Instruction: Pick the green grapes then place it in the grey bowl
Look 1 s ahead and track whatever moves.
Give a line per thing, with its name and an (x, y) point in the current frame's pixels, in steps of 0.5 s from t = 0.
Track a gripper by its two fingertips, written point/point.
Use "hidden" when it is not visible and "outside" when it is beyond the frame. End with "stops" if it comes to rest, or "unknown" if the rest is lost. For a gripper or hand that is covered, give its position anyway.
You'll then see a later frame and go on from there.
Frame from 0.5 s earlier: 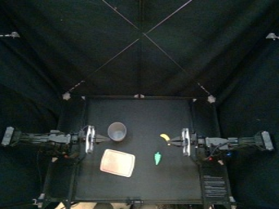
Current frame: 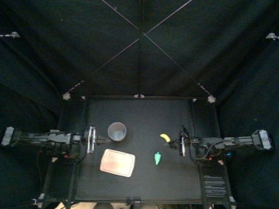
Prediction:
right gripper: (168, 145)/(168, 143) (166, 158)/(163, 152) (163, 161)/(159, 153)

